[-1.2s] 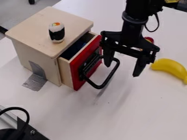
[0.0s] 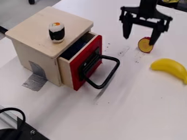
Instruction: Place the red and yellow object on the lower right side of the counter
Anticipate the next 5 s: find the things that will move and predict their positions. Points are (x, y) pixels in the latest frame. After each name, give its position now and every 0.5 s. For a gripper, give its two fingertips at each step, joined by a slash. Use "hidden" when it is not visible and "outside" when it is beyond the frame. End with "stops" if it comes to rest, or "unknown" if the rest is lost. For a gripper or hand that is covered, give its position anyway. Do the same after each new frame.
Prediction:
red and yellow toy sweet potato half: (146, 45) (146, 45) (145, 44) (144, 43) (144, 43) (145, 42) (145, 41) (145, 40) stops
black robot gripper: (126, 39)/(151, 45) (128, 39)/(150, 45) (130, 39)/(150, 46) (131, 42)/(150, 48) (133, 46)/(149, 51) (136, 50)/(144, 53) (139, 48)/(145, 50) (141, 36)/(153, 39) (138, 28)/(157, 36) (140, 29)/(155, 38) (137, 31)/(150, 40)

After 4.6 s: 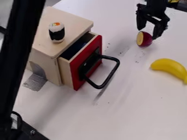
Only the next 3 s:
red and yellow toy sweet potato half: (145, 39) (145, 39) (144, 39) (144, 39) (150, 44) (156, 50) (160, 54)
black robot gripper: (139, 30)/(154, 39) (136, 31)/(150, 40) (133, 35)/(147, 45) (132, 39)/(144, 47) (136, 45)/(152, 55) (141, 53)/(161, 64) (143, 57)/(167, 70)

